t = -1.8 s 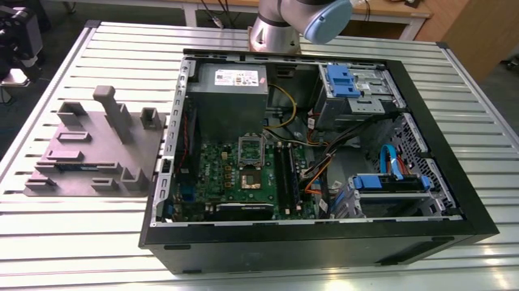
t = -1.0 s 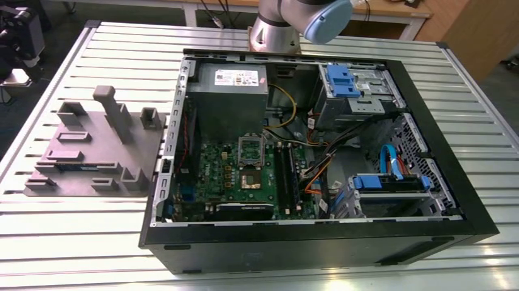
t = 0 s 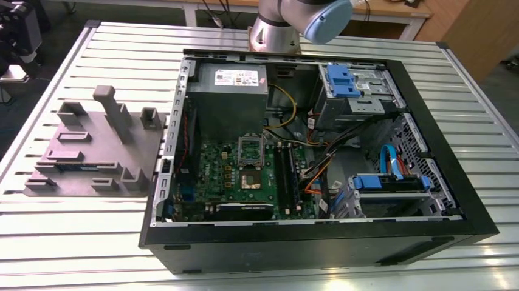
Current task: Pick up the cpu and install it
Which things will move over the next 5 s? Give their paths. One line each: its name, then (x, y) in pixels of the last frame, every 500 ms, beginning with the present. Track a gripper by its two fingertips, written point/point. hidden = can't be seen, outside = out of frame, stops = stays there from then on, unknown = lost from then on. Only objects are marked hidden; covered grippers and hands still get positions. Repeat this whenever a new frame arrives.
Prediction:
square silver CPU: (12, 73) (13, 72) (13, 72) (13, 71) (14, 71) (15, 70) (16, 70) (18, 70) (19, 70) stops

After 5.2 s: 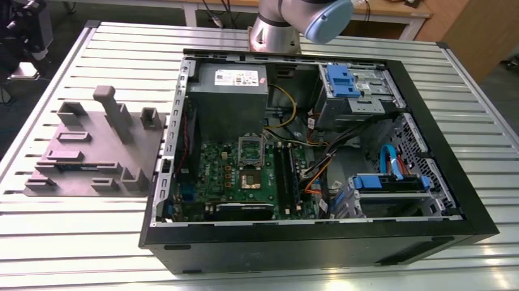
square silver CPU: (24, 70) (25, 71) (27, 71) (28, 71) (30, 71) (31, 71) (33, 71) (34, 71) stops
gripper: (48, 77)/(21, 76) (49, 77)/(23, 76) (51, 77)/(24, 76) (52, 77)/(25, 76) (53, 77)/(27, 76) (55, 77)/(28, 76) (56, 77)/(29, 76) (58, 77)/(31, 76) stops

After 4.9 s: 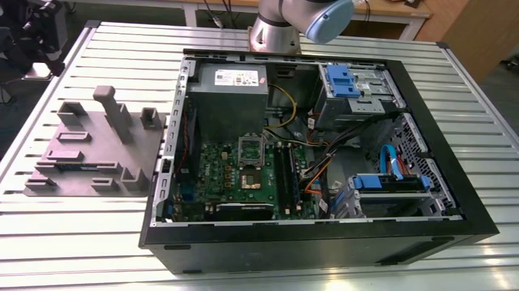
square silver CPU: (37, 71) (38, 71) (39, 71) (40, 71) (42, 71) (43, 71) (44, 71) (45, 71) (47, 71) stops
gripper: (60, 77)/(34, 77) (61, 77)/(35, 77) (62, 77)/(35, 77) (62, 77)/(36, 77) (63, 77)/(37, 77) (65, 77)/(38, 77) (67, 77)/(40, 77) (68, 77)/(41, 77) stops

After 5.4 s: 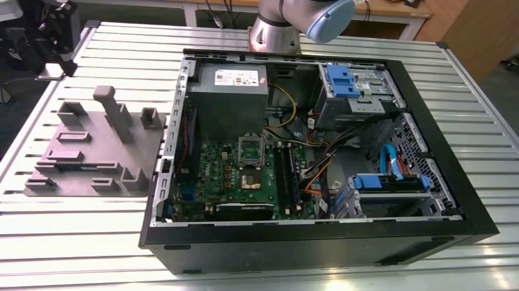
square silver CPU: (51, 71) (52, 72) (53, 72) (54, 72) (56, 72) (57, 72) (59, 72) (61, 72) (63, 72) stops
gripper: (73, 77)/(46, 77) (74, 77)/(47, 77) (74, 77)/(48, 77) (76, 77)/(49, 77) (77, 77)/(51, 77) (79, 77)/(52, 77) (80, 77)/(53, 77) (81, 77)/(54, 77) (84, 77)/(58, 77) stops

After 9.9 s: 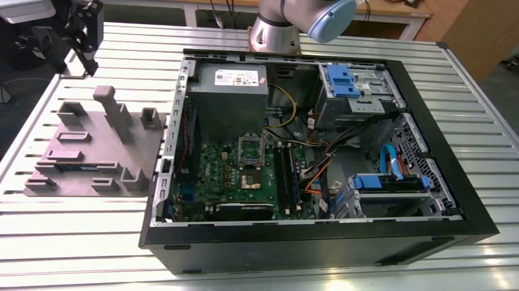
square silver CPU: (74, 70) (78, 70) (81, 69) (85, 68) (97, 69) (115, 70) (132, 72) (148, 73) (165, 74) (181, 76) (196, 77)
gripper: (93, 75)/(67, 75) (92, 73)/(65, 72) (94, 73)/(67, 72) (102, 73)/(75, 73) (117, 74)/(91, 73) (134, 75)/(108, 75) (150, 76)/(124, 76) (165, 77)/(140, 77) (181, 78)/(156, 78) (196, 79)/(171, 79) (211, 80)/(186, 80)

